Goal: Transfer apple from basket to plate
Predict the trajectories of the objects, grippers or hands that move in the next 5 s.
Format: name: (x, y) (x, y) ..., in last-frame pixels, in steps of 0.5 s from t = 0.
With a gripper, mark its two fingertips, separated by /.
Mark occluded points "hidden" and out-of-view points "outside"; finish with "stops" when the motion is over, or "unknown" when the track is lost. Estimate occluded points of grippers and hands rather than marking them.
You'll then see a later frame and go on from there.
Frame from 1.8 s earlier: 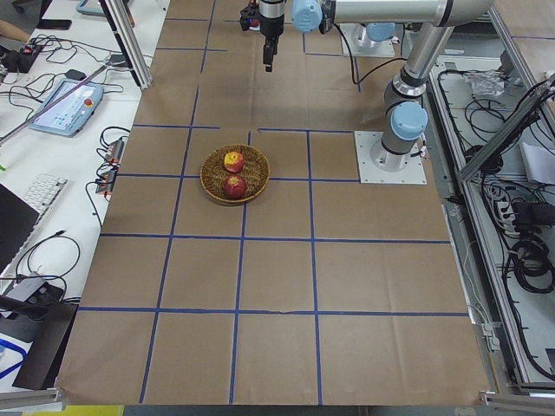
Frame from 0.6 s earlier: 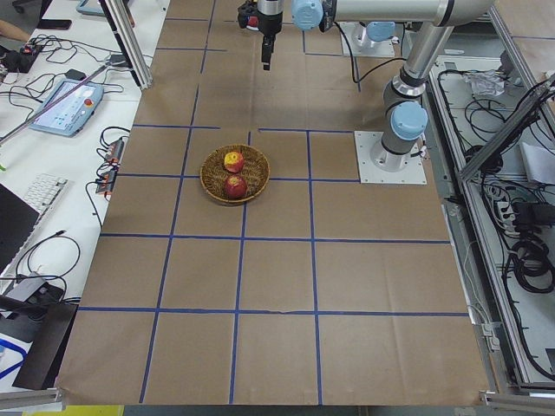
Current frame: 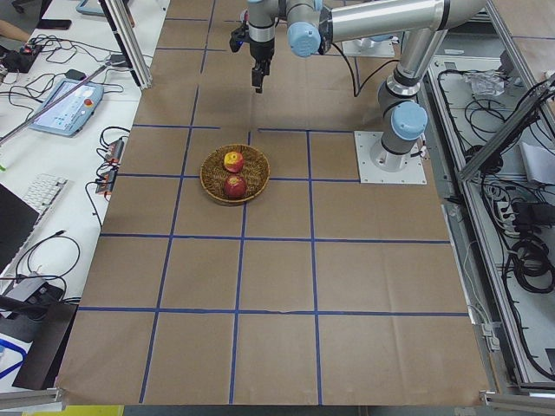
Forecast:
red and yellow apple: (233, 161) (233, 161) (233, 161) (233, 161) (233, 161) (233, 160) (236, 138) (239, 116) (242, 94) (246, 86) (250, 78)
robot's left gripper: (260, 93)/(266, 76) (243, 128)/(251, 111) (227, 149)/(238, 133) (227, 165)/(238, 149) (230, 171)/(240, 154) (232, 173)/(240, 160) (232, 167)/(238, 158) (236, 132)/(240, 123) (243, 99)/(245, 91) (247, 86)/(249, 79) (250, 87)/(252, 80)

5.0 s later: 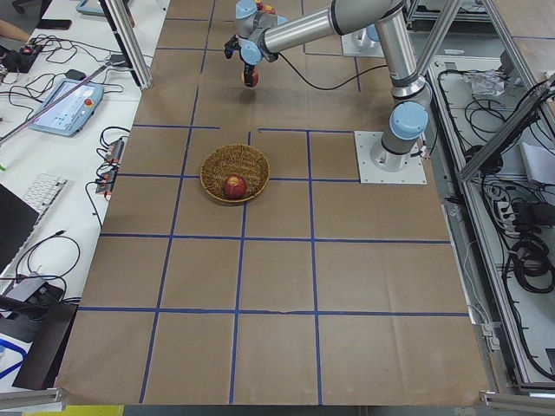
robot's left gripper: (250, 87)/(252, 80) (249, 88)/(251, 81) (249, 89)/(251, 80) (248, 88)/(251, 76) (245, 80)/(248, 67) (246, 72)/(250, 57) (261, 77)/(263, 60) stops
robot's right gripper: outside outside outside outside outside outside (257, 1)/outside (247, 40)/(250, 28) (245, 72)/(249, 59) (248, 83)/(251, 71) (246, 84)/(249, 72)

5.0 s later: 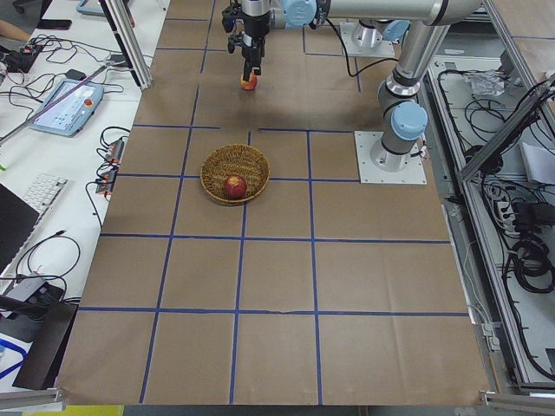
red and yellow apple: (249, 81) (249, 81) (249, 81) (249, 81) (246, 73) (241, 61) (241, 34) hidden hidden hidden (255, 9)
robot's left gripper: (258, 76)/(261, 58) (258, 75)/(261, 58) (258, 75)/(261, 58) (258, 76)/(262, 59) (258, 76)/(262, 59) (258, 75)/(261, 58) (258, 72)/(261, 55) (261, 70)/(265, 54) (266, 69)/(269, 52) (267, 68)/(271, 51) (269, 64)/(272, 47)
robot's right gripper: (247, 84)/(250, 72) (246, 87)/(249, 75) (247, 89)/(250, 77) (247, 90)/(249, 77) (245, 90)/(248, 79) (240, 83)/(242, 76) (235, 43)/(237, 36) (245, 7)/(244, 0) outside (258, 4)/outside (258, 8)/(257, 2)

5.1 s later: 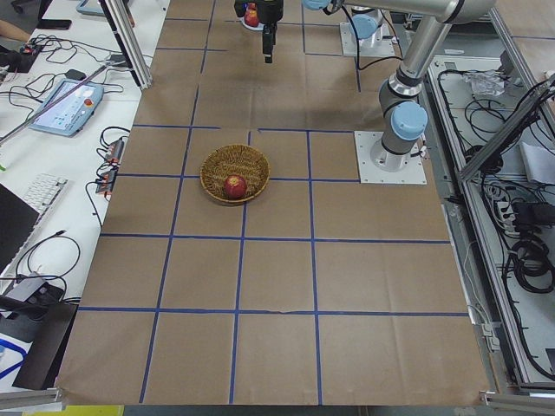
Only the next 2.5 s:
robot's right gripper: (258, 8)/(257, 2) (258, 7)/outside outside outside outside outside

